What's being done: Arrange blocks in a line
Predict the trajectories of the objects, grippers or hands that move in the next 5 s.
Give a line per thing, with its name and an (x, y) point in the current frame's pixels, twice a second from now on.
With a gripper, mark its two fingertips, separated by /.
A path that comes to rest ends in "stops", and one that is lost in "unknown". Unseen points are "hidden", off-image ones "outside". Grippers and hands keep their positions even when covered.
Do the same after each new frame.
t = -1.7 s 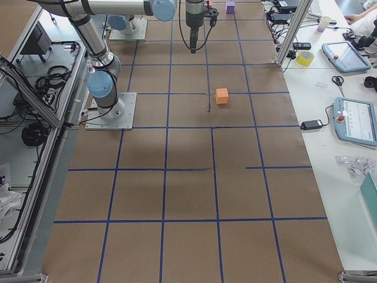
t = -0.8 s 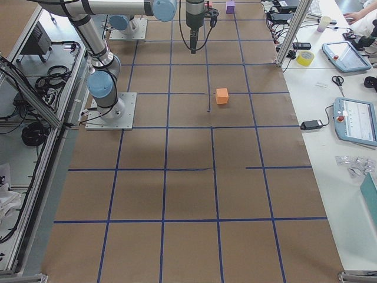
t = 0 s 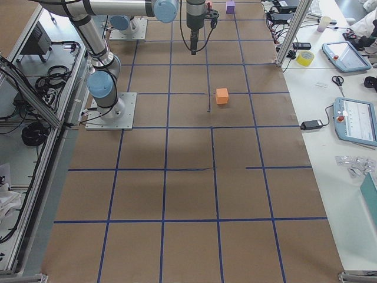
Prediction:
orange block: (221, 96) (221, 96) (221, 96) (221, 96) (221, 96) (221, 96) (222, 95) (223, 94) (225, 92) (225, 81) (225, 64)
robot's right gripper: (195, 43)/(194, 55) (197, 47)/(195, 58) (207, 59)/(207, 70) (216, 74)/(216, 85) (219, 83)/(219, 95) (219, 88)/(219, 99) (219, 90)/(219, 102) (221, 92)/(221, 103) (223, 93)/(223, 101) (226, 78)/(226, 85) (225, 61)/(225, 68)

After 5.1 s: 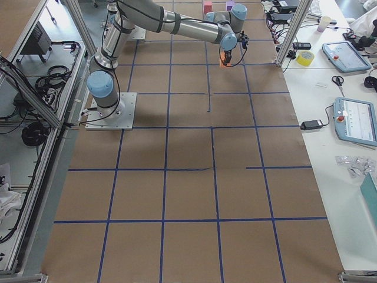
robot's left gripper: outside outside outside outside outside outside outside outside/(200, 2) (205, 7)/(207, 14) (216, 19)/(217, 27) (223, 34)/(225, 42)
robot's right gripper: (225, 58)/(225, 65) (223, 55)/(224, 61) (221, 56)/(222, 62) (220, 56)/(221, 62) (221, 52)/(222, 62) (223, 45)/(224, 55) (224, 41)/(226, 51) (215, 33)/(217, 44) (206, 31)/(208, 43) (202, 36)/(205, 47) (203, 47)/(205, 59)

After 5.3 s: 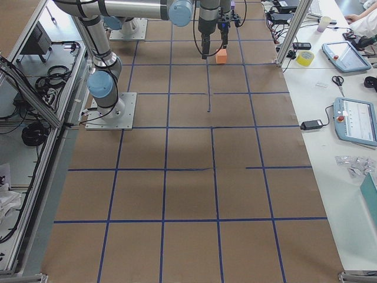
orange block: (221, 57) (221, 57) (221, 57) (221, 57) (221, 57) (221, 57) (222, 53) (224, 47) hidden hidden hidden
robot's left gripper: (223, 40)/(225, 48) (224, 37)/(225, 46) (222, 44)/(223, 53) (220, 48)/(222, 56) (219, 50)/(221, 59) (220, 51)/(222, 60) (220, 54)/(221, 59) (222, 49)/(223, 55) (223, 32)/(224, 37) (221, 11)/(222, 15) outside/(218, 1)
robot's right gripper: (204, 47)/(204, 59) (202, 42)/(202, 54) (200, 38)/(200, 49) stops

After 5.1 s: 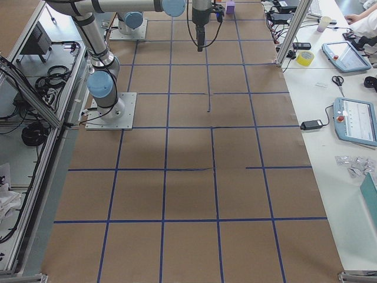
robot's left gripper: outside outside outside/(220, 1) outside/(220, 2) (220, 1)/(221, 5) (220, 4)/(220, 8) (219, 7)/(220, 10) (219, 6)/(220, 11) (219, 4)/(220, 10) outside outside

